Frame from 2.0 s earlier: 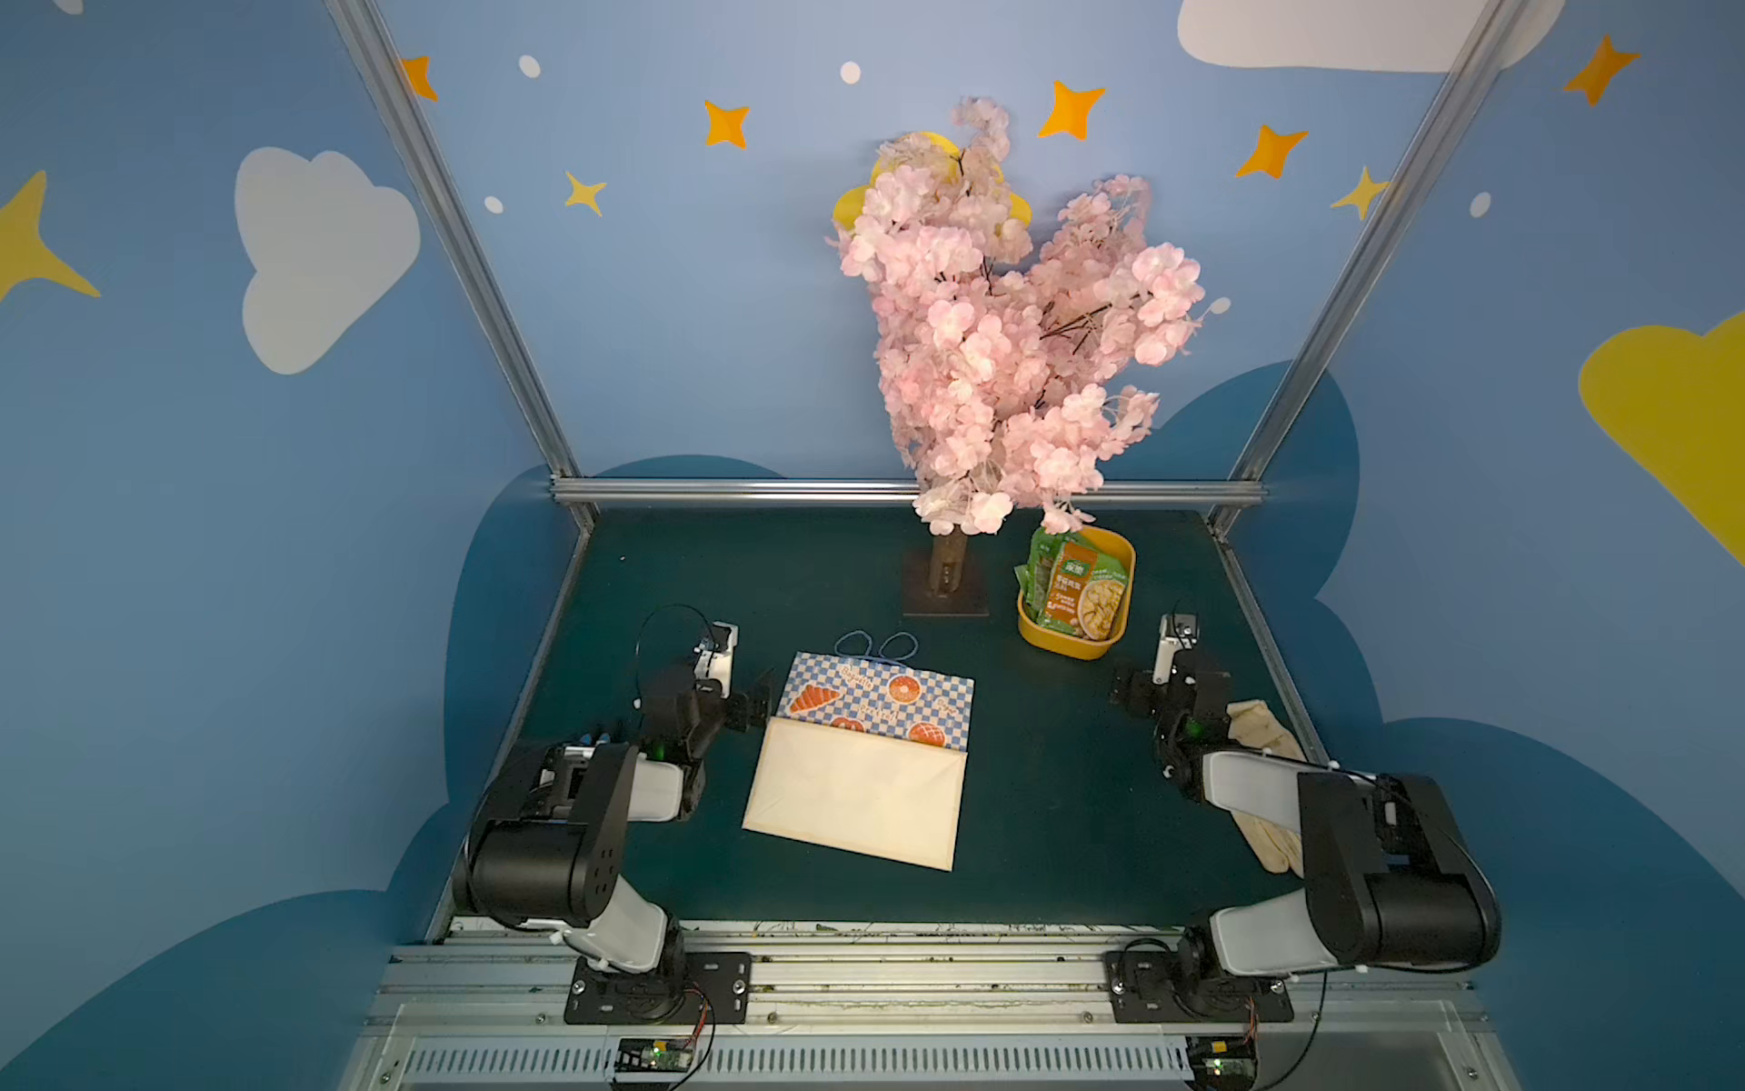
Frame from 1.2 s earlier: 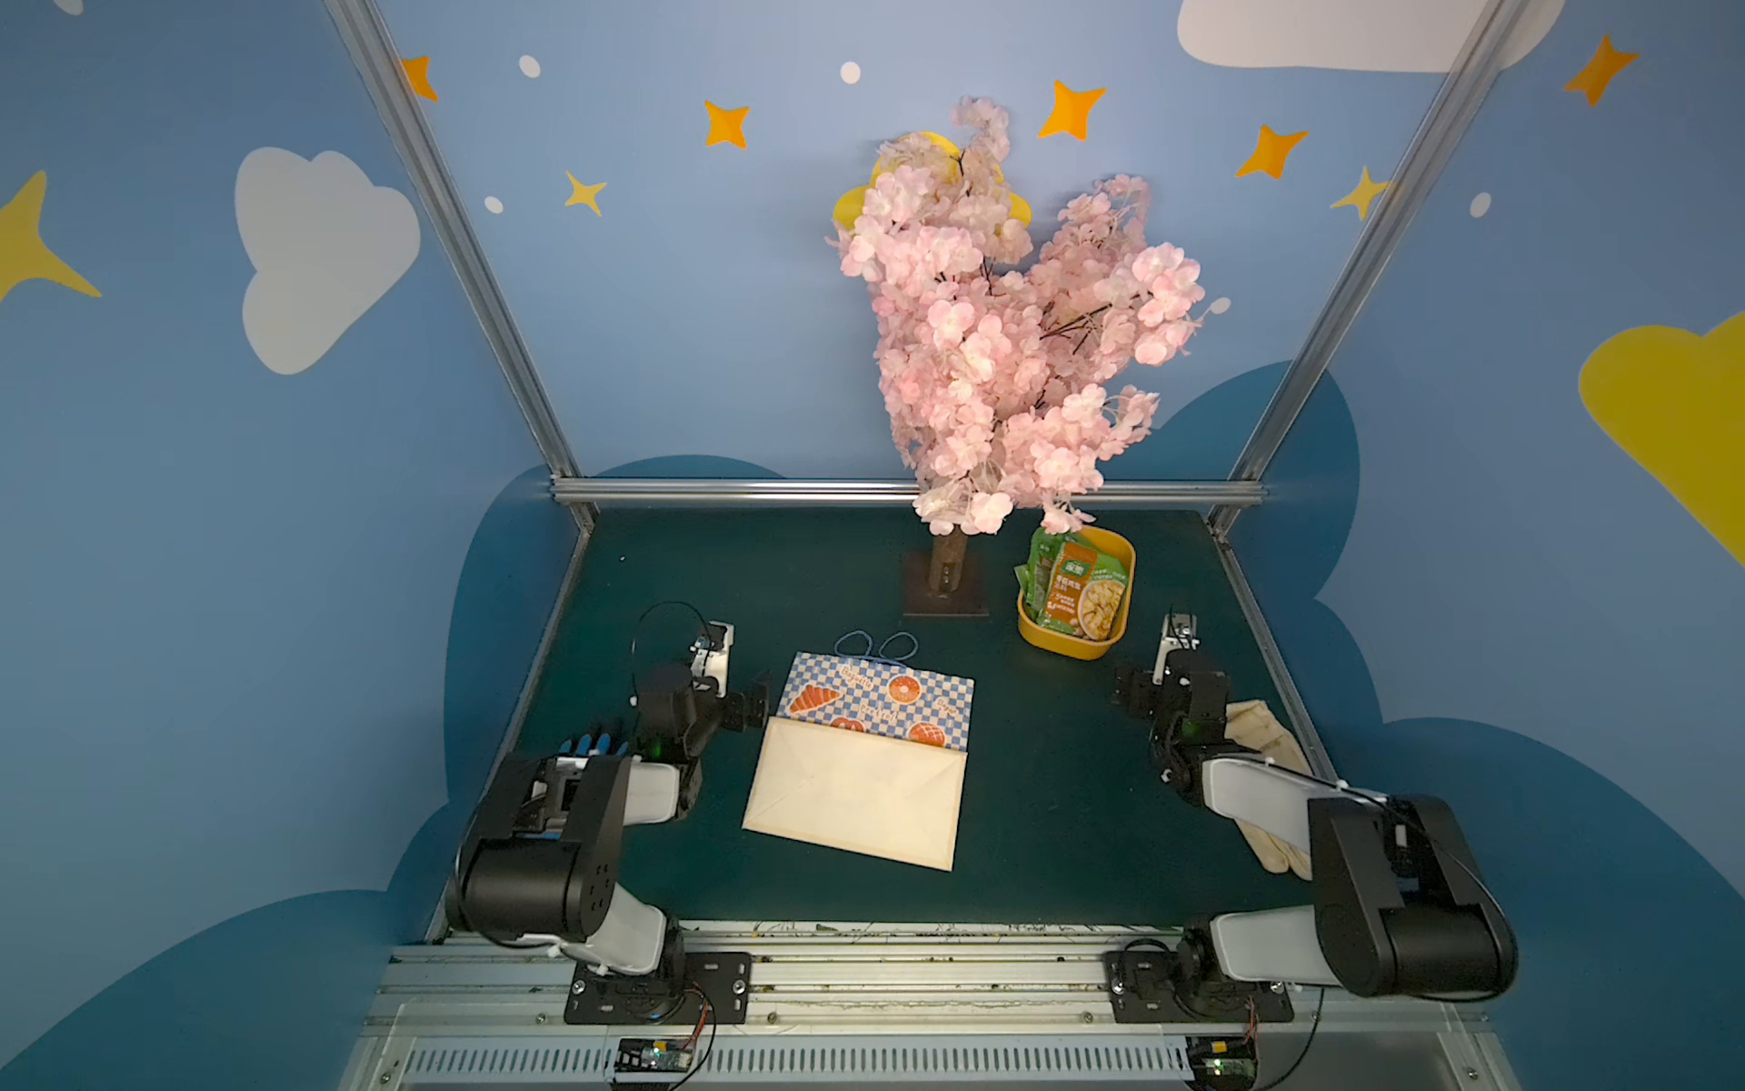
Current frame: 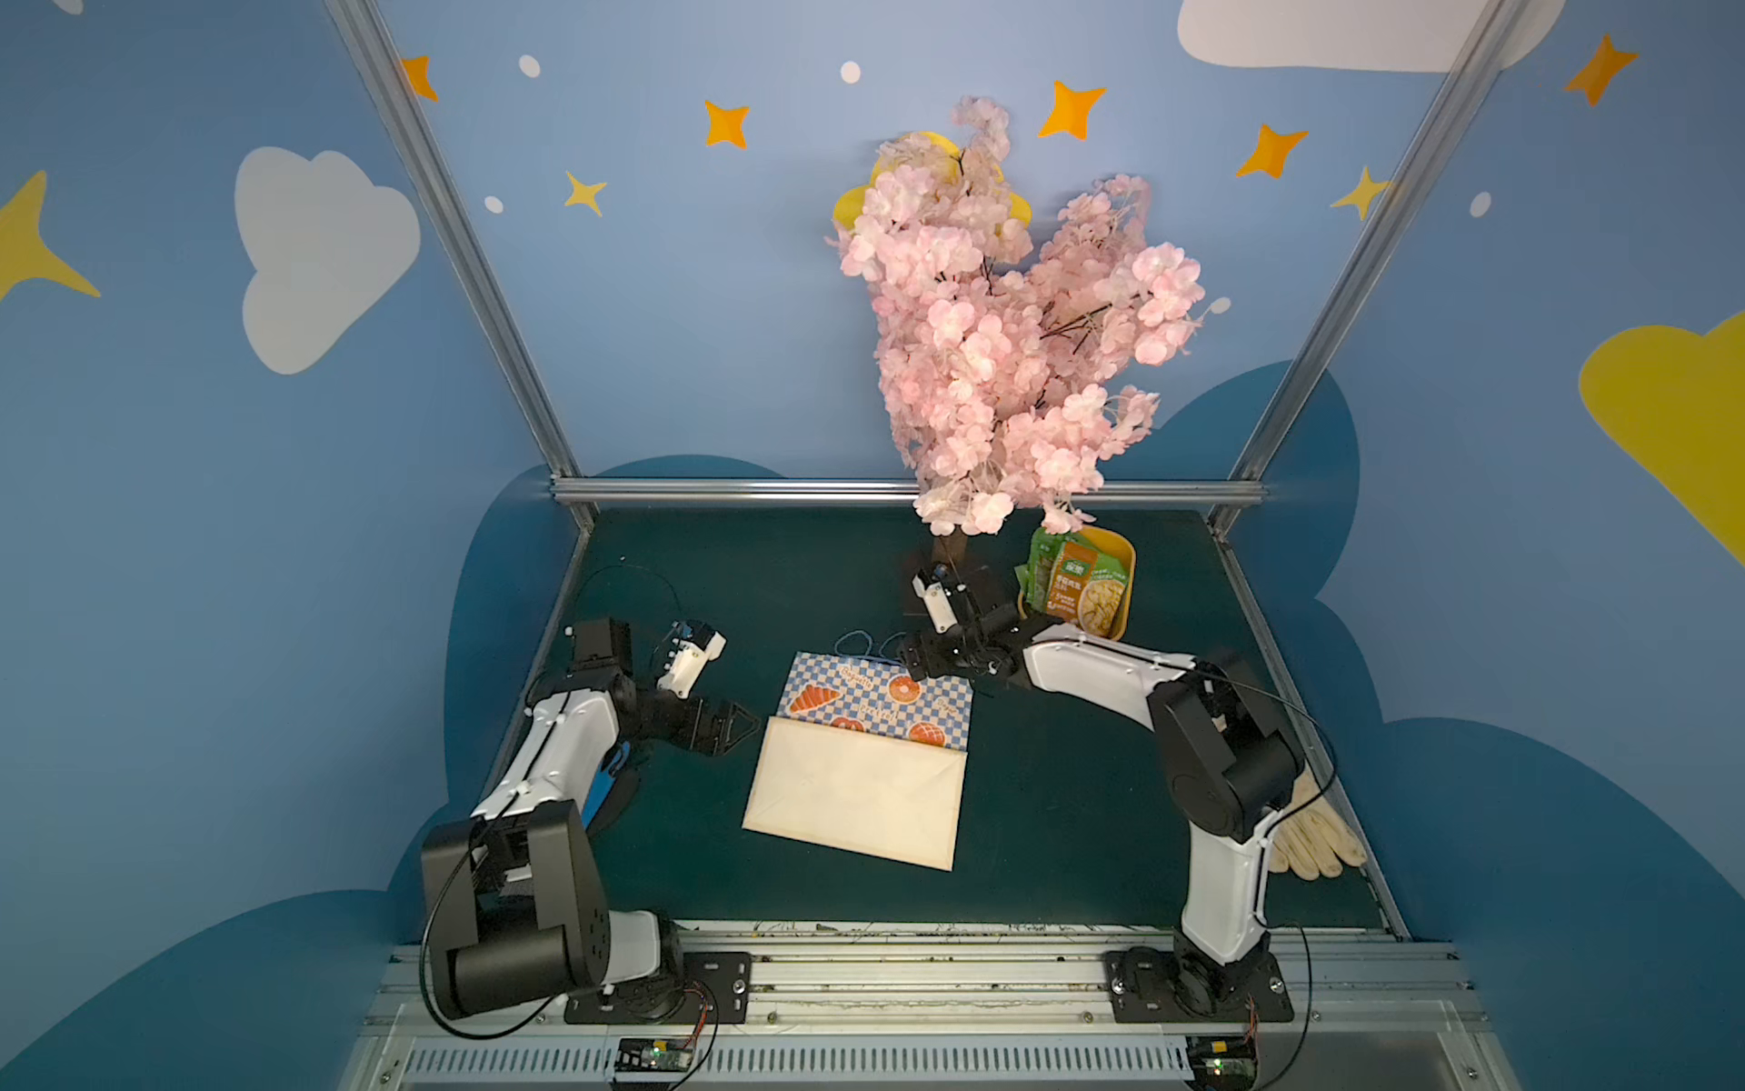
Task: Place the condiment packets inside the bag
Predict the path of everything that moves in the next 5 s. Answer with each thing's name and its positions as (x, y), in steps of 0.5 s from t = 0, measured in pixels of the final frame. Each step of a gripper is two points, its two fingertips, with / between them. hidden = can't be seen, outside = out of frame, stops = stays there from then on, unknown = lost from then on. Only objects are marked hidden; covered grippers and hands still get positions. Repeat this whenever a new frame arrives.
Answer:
checkered paper bag: (862, 756) (862, 756) (862, 756) (860, 751) (856, 739) (858, 722) (864, 715) (859, 709) stops
left gripper: (744, 739)/(750, 715) (744, 736)/(750, 712) (744, 736)/(750, 712) (751, 729)/(759, 706) (766, 712)/(782, 690) (789, 708)/(806, 686) (799, 731)/(818, 709) (785, 706)/(804, 682) (791, 736)/(807, 712) (795, 699)/(807, 678) (778, 692)/(785, 675)
right gripper: (892, 663)/(894, 641) (889, 660)/(889, 641) (897, 655)/(897, 646) (895, 641)/(896, 632) (878, 614)/(881, 603) (869, 617)/(873, 607) (875, 633)/(881, 625) (848, 644)/(856, 635) (853, 630)/(862, 622) stops

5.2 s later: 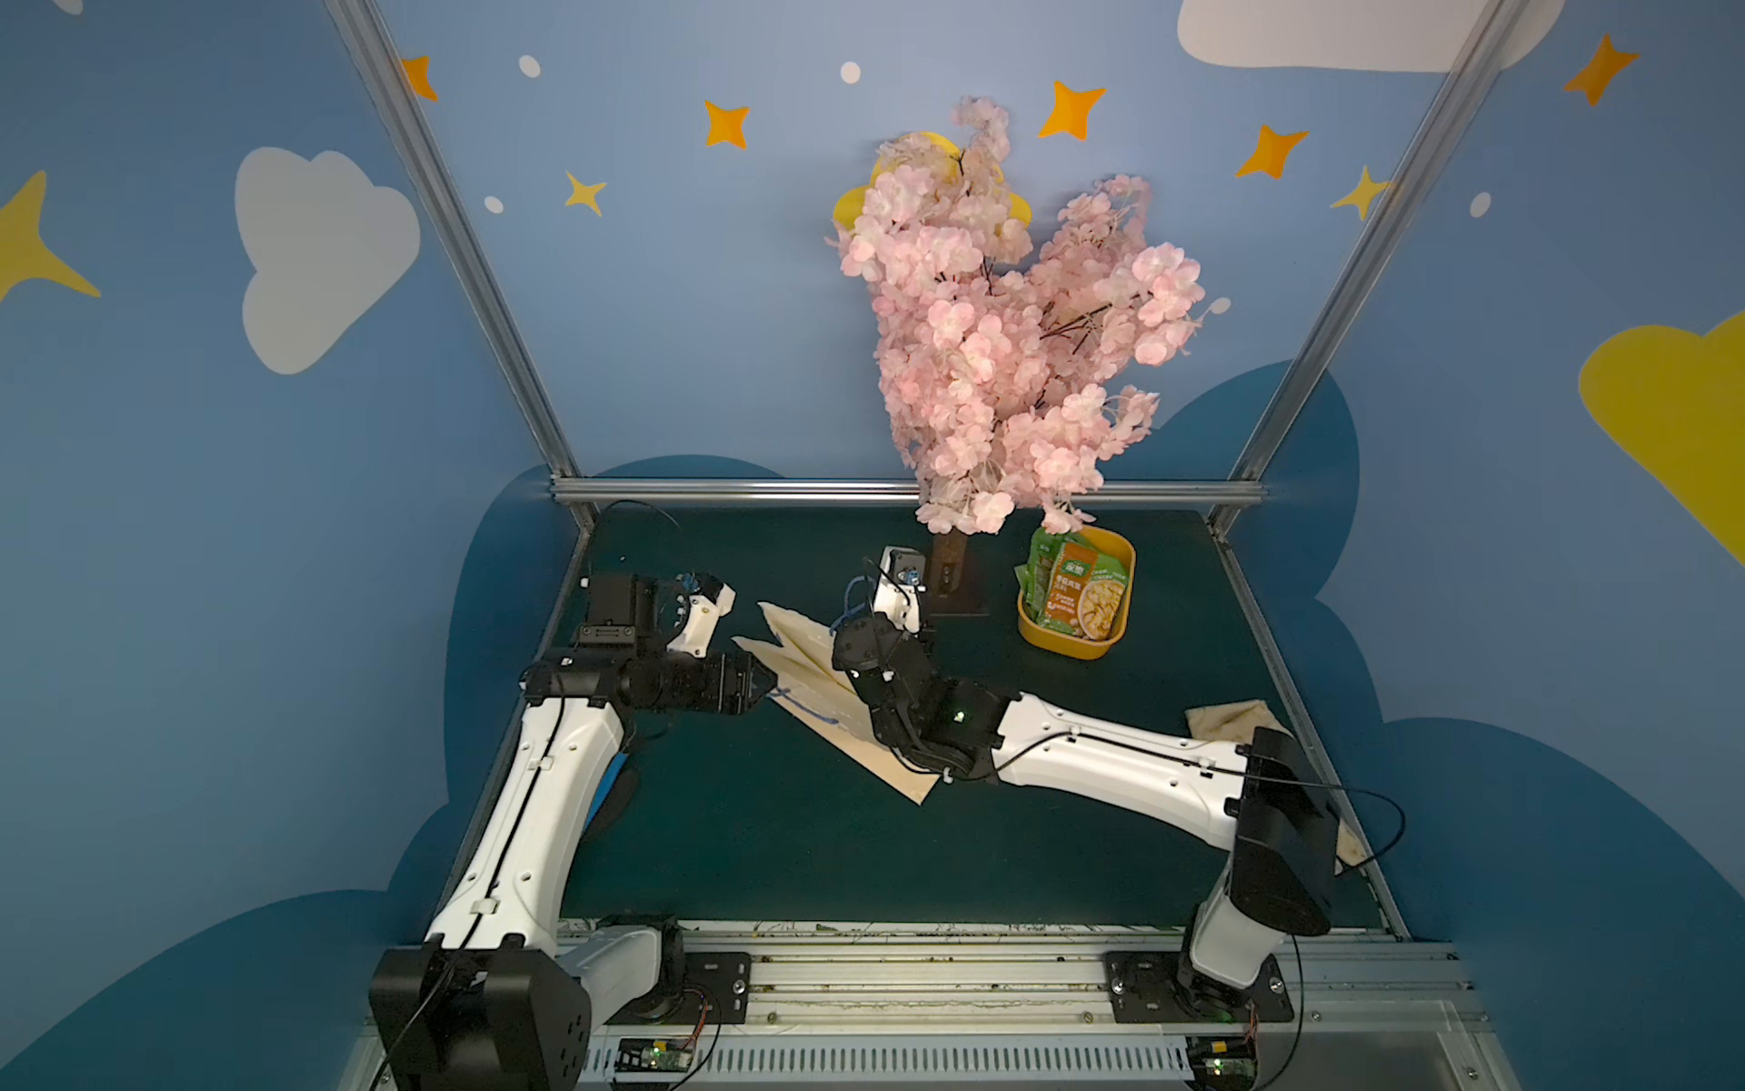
checkered paper bag: (848, 701) (848, 701) (840, 696) (834, 674) (834, 693) (794, 705) (810, 728) (791, 736) (785, 736) (797, 706) (811, 680)
left gripper: (772, 690)/(777, 674) (772, 685)/(774, 674) (736, 663)/(739, 649) (712, 649)/(714, 638) (733, 649)/(739, 638) (785, 645)/(794, 631) (788, 660)/(796, 646) (788, 663)/(796, 649) (785, 668)/(793, 655) (798, 638)/(806, 625) (809, 614)/(817, 601)
right gripper: (842, 627)/(851, 619) (840, 625)/(848, 616) (886, 625)/(894, 616) (968, 625)/(976, 616) (971, 655)/(979, 646) (961, 693)/(966, 680) (982, 693)/(979, 655) (859, 687)/(864, 644) (856, 704)/(870, 668) (860, 708)/(871, 685) (865, 700)/(873, 686)

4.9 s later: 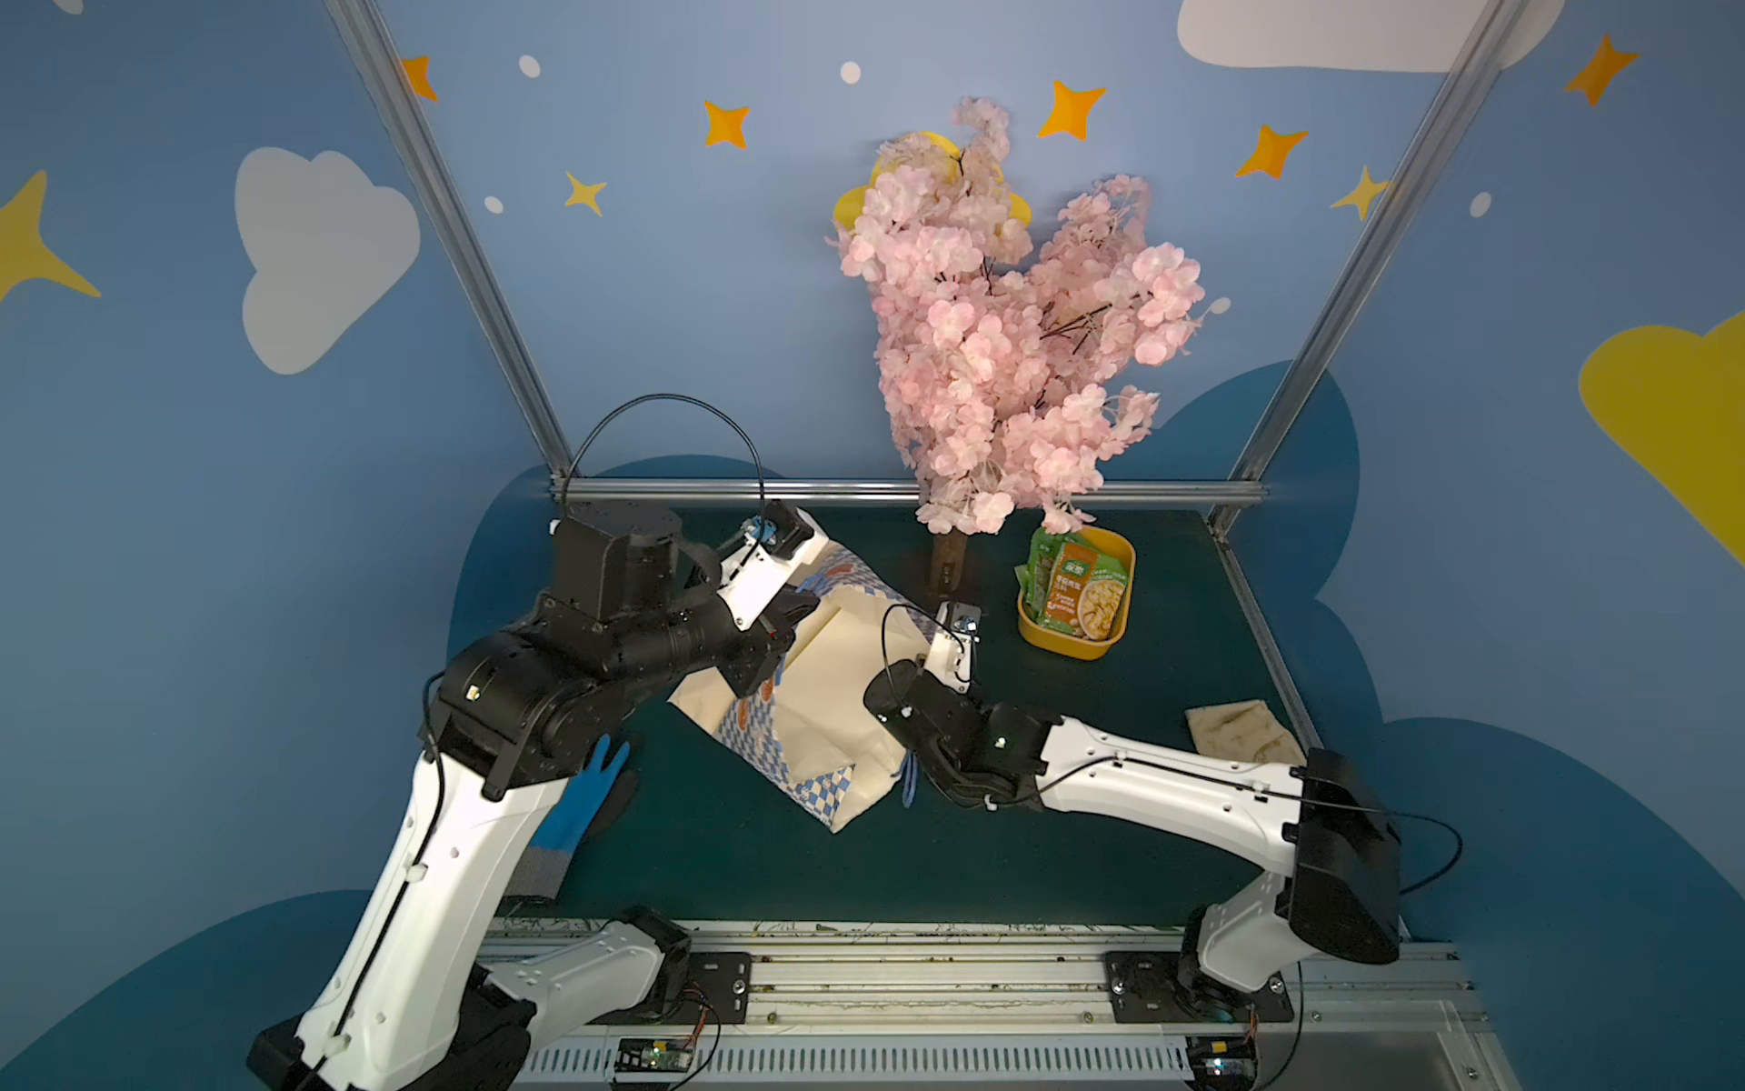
checkered paper bag: (812, 676) (807, 693) (823, 685) (857, 714) (858, 677) (795, 667) stops
left gripper: (810, 611)/(818, 597) (804, 627)/(812, 614) (807, 625)/(815, 611) (829, 575)/(834, 562) (786, 564)/(786, 550) (728, 565)/(724, 546) (674, 571)/(663, 545) (632, 582)/(617, 555) (679, 648)/(671, 624) (695, 668)/(687, 646) (697, 670)/(689, 649)
right gripper: (870, 701)/(878, 687) (845, 696)/(853, 682) (943, 655)/(949, 641) (976, 643)/(978, 627) (997, 646)/(1000, 618) (1007, 667)/(1012, 626) (1045, 665)/(1054, 626) (1090, 649)/(1105, 611) (1081, 614)/(1099, 583) (1075, 620)/(1090, 596) (1095, 627)/(1110, 611)

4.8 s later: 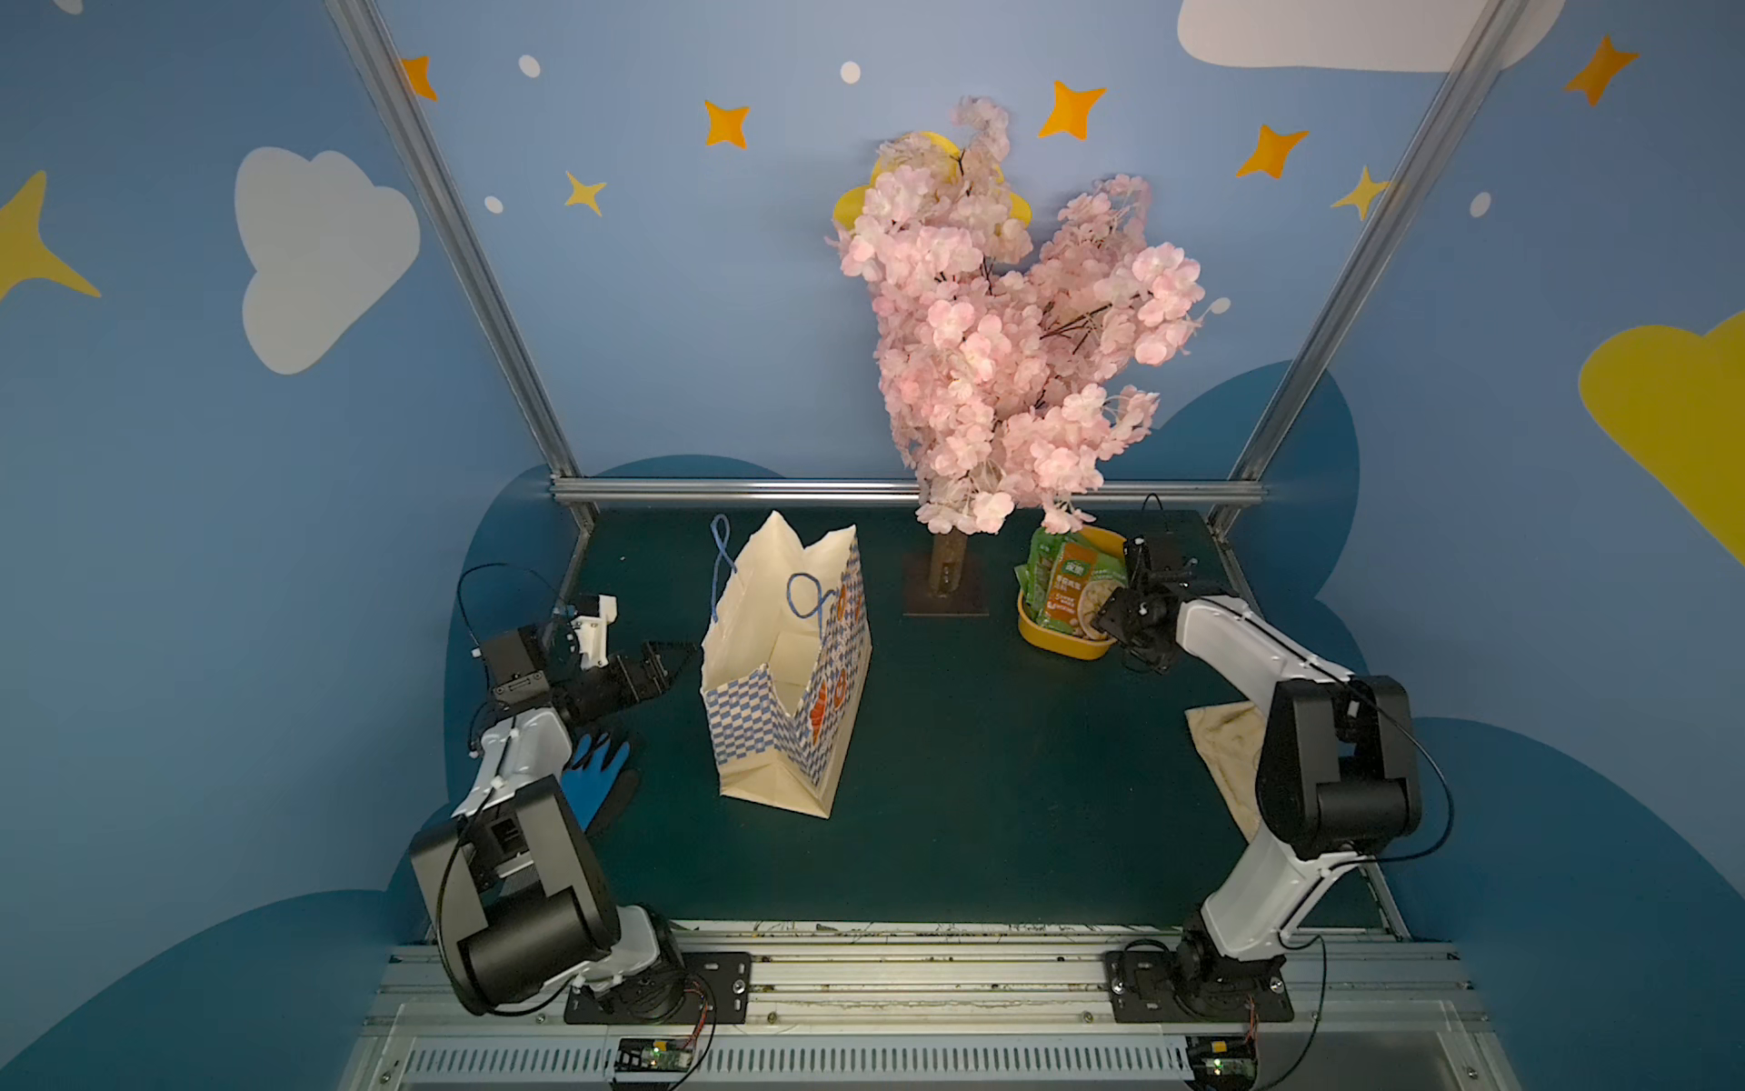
yellow plastic tray: (1077, 595) (1077, 595) (1061, 643) (1050, 679) stops
green and orange condiment packet: (1085, 589) (1085, 589) (1073, 646) (1063, 687) (1063, 687) (1063, 687) (1063, 687) hidden (913, 646) hidden hidden
green condiment packet: (1061, 584) (1061, 584) (1048, 639) (1039, 679) stops
right gripper: (1096, 625)/(1112, 606) (1093, 630)/(1107, 619) (1097, 682)/(1110, 671) (1088, 708)/(1106, 684) (1031, 675)/(1053, 645) (970, 647)/(992, 619) (952, 636)/(970, 614) (983, 658)/(995, 645) (957, 700)/(968, 690) (881, 686)/(892, 676) (801, 629)/(812, 620)

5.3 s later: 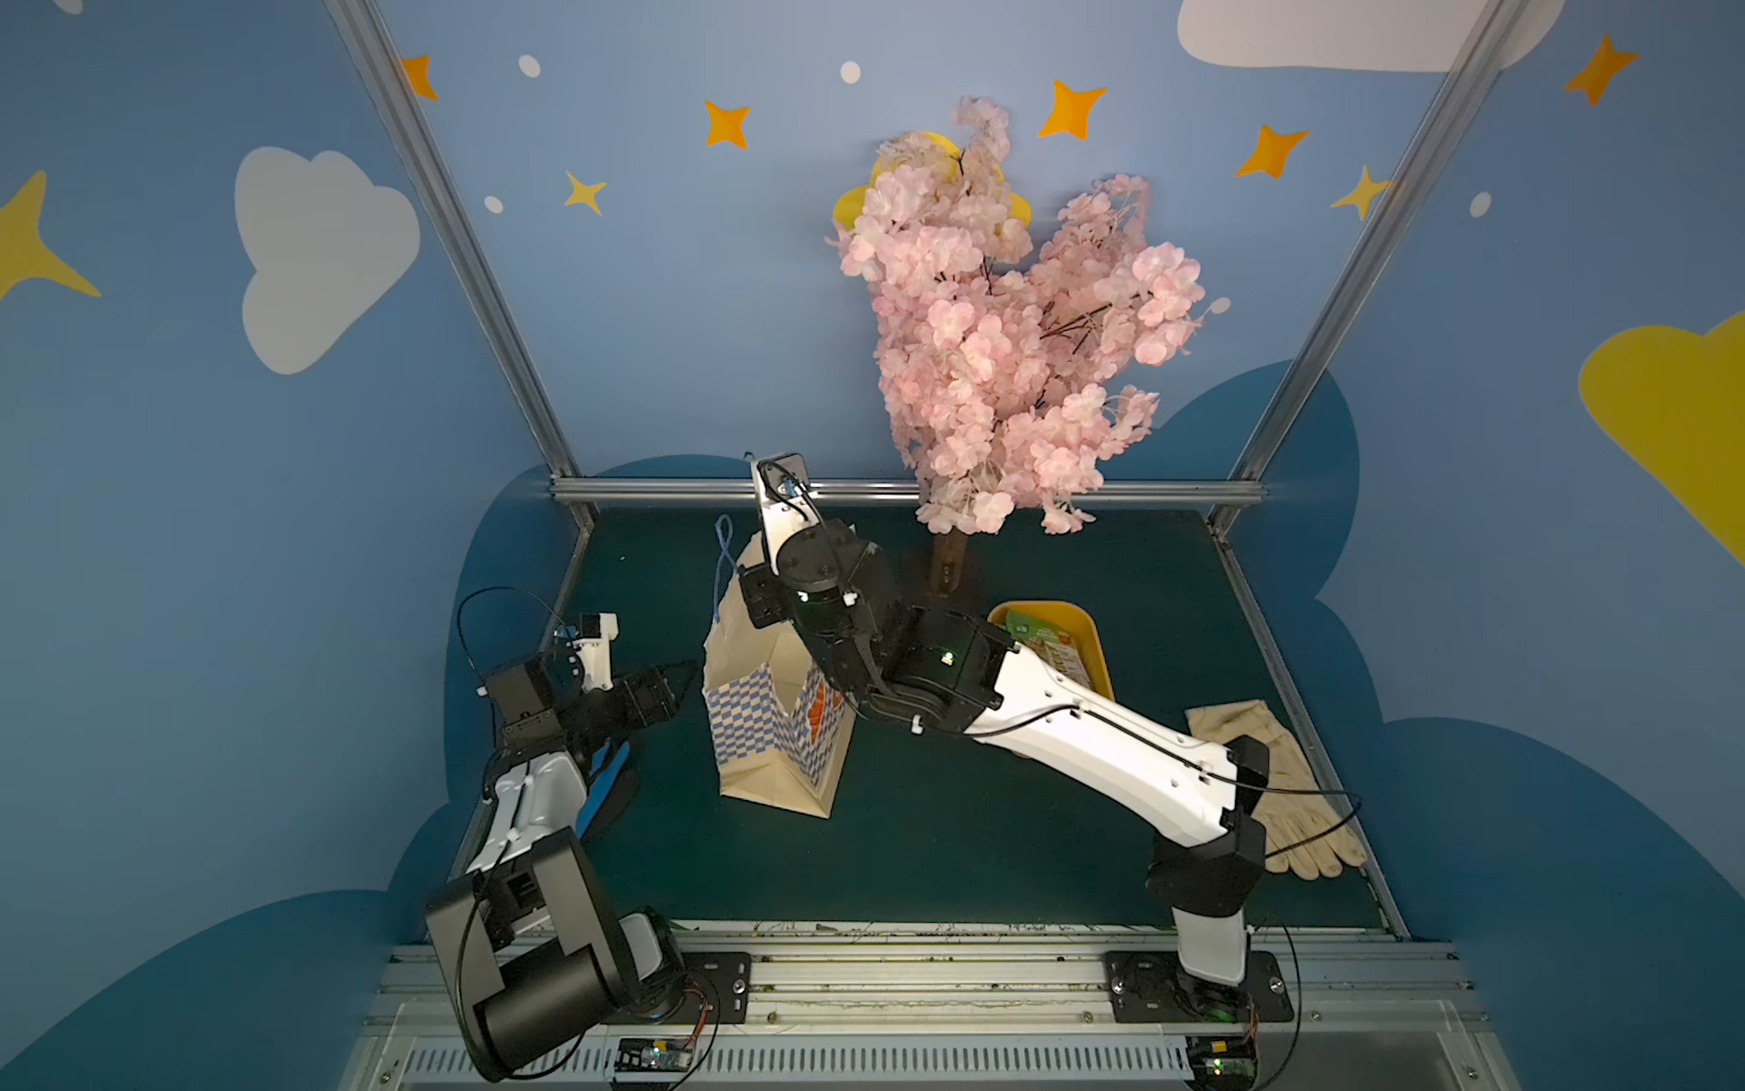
right gripper: (753, 595)/(763, 586) (727, 612)/(739, 603) (722, 631)/(741, 615) (753, 627)/(771, 597) (889, 651)/(897, 612) (1033, 689)/(1039, 654) (1025, 661)/(1041, 632) (1013, 636)/(1036, 615) (1026, 628)/(1044, 612) (1049, 630)/(1063, 619) (1075, 641)/(1086, 632)

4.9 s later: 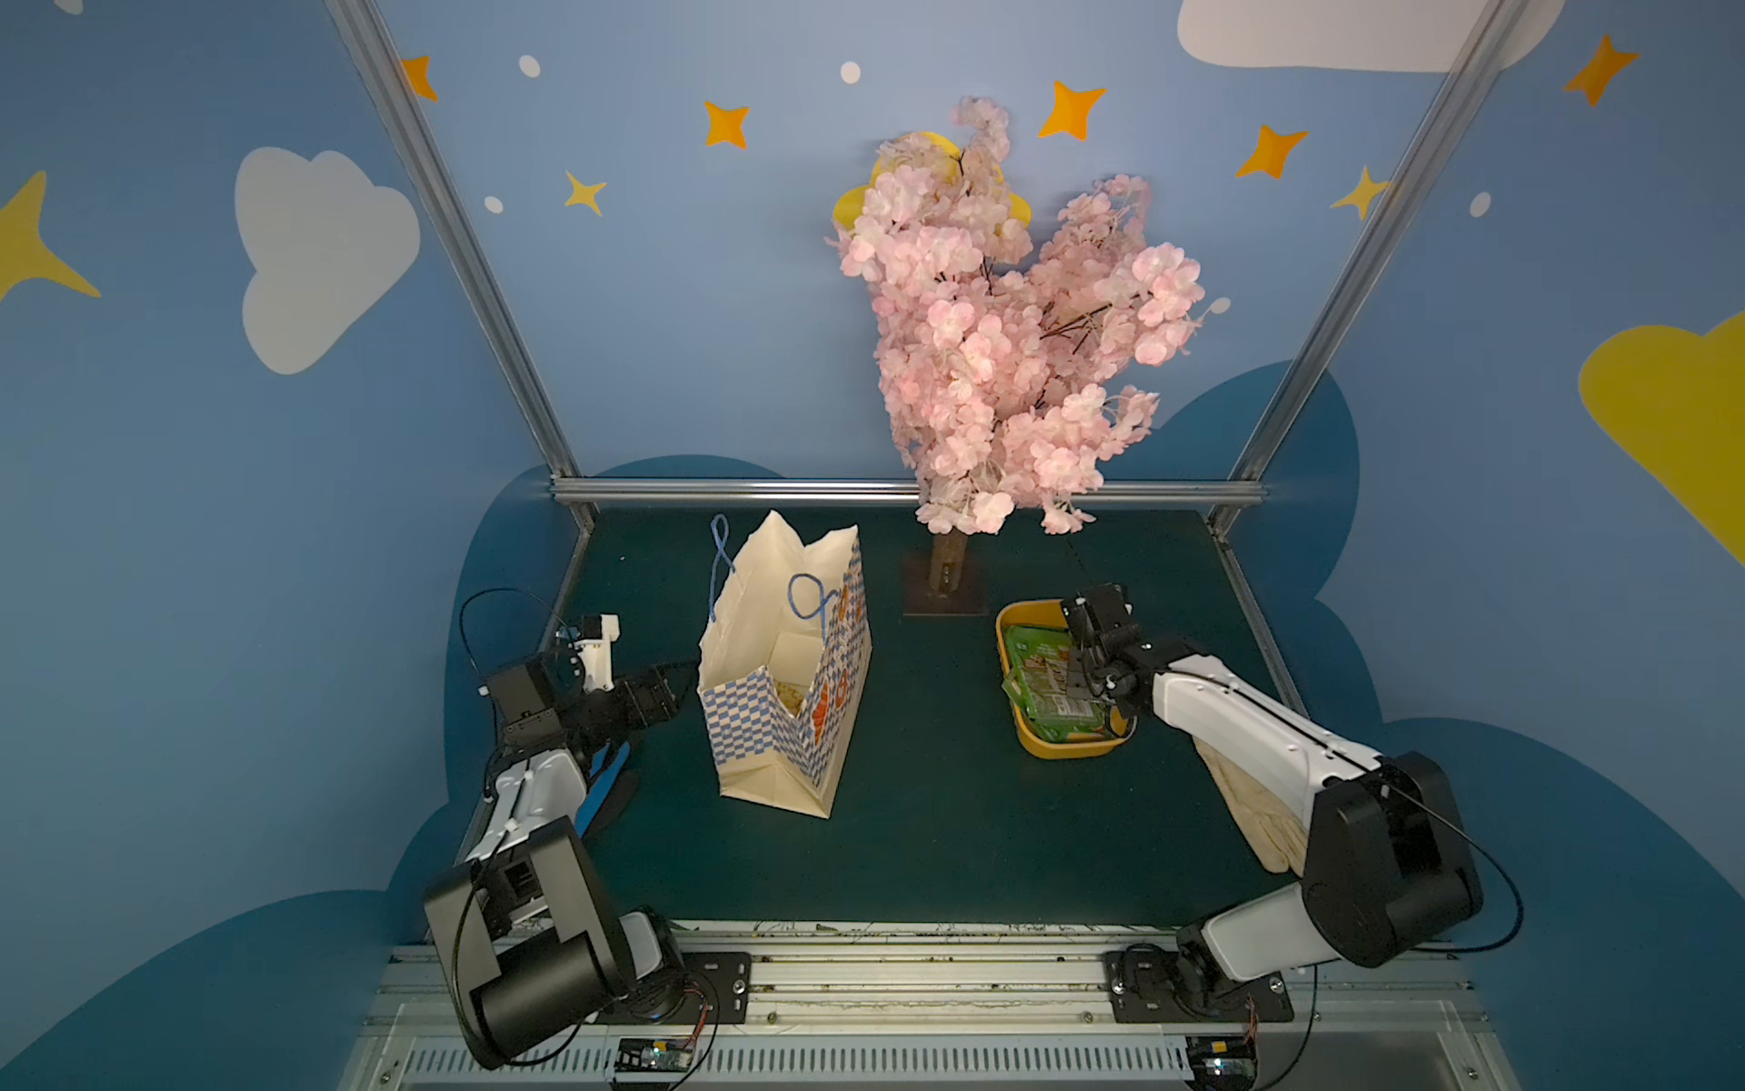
green and orange condiment packet: (1082, 657) (1076, 601) (983, 596) (868, 604) (784, 555) (782, 573) (785, 664) (785, 685) stops
right gripper: (1074, 638)/(1085, 630) (1079, 650)/(1087, 639) (1006, 661)/(1013, 650) (913, 672)/(919, 661) (822, 621)/(828, 610) (802, 617)/(808, 602) (832, 643)/(831, 609) (1014, 674)/(1025, 638) (1014, 644)/(1039, 622) (990, 633)/(1014, 614) (992, 630)/(1009, 616)

